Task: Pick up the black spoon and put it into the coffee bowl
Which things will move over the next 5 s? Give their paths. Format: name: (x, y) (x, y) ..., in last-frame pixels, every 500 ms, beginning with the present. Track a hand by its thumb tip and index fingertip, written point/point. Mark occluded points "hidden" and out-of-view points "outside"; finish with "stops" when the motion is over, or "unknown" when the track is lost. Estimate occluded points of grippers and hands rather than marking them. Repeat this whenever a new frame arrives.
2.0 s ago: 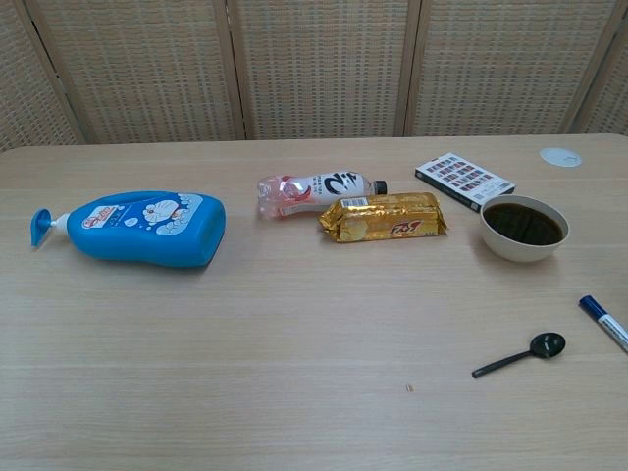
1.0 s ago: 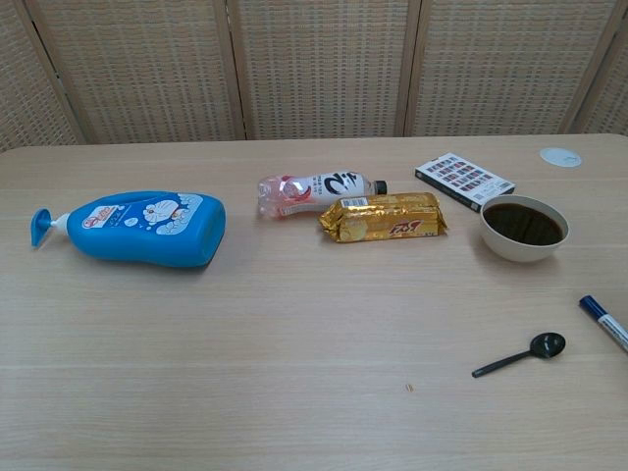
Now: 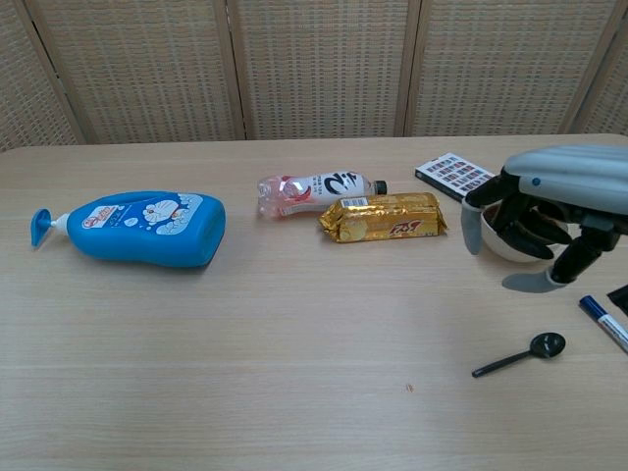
black plastic spoon: (524, 354) (524, 354) (524, 354) (524, 354) (524, 354) (524, 354) (524, 354) (511, 345) (516, 351) (515, 331) (503, 277)
right robot hand: (503, 283)/(474, 252) (481, 330)/(459, 305) (495, 358)/(475, 338) (498, 368)/(481, 350) (494, 370)/(483, 355) (492, 373)/(484, 360) (491, 376)/(486, 365) (489, 374)/(484, 369) (488, 376)/(484, 371) (482, 348)/(479, 345) (477, 277)/(471, 275)

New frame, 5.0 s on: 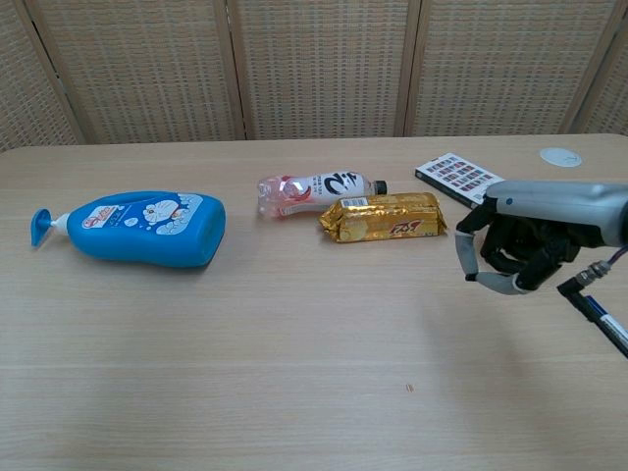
black plastic spoon: (503, 277) (486, 225) (484, 192) (492, 185) (515, 194) (519, 212) (510, 212) (512, 209) (506, 216) (503, 214) (510, 223)
right robot hand: (477, 277)/(471, 275) (465, 204)/(458, 203) (467, 170)/(462, 167) (474, 164)/(471, 159) (496, 175)/(493, 171) (500, 192)/(496, 188) (491, 195)/(488, 190) (492, 191)/(488, 187) (486, 199)/(482, 195) (484, 198)/(480, 194) (491, 208)/(487, 203)

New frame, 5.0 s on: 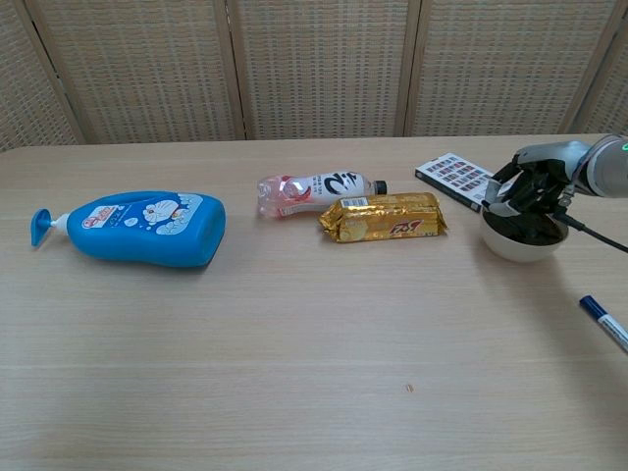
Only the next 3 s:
black plastic spoon: (510, 223) (508, 210) (527, 214) (528, 235) stops
right robot hand: (491, 208)/(487, 203) (488, 194)/(485, 190) (509, 197)/(506, 193) (516, 213)/(506, 188) (528, 174)/(522, 145) (620, 145)/(617, 96) outside

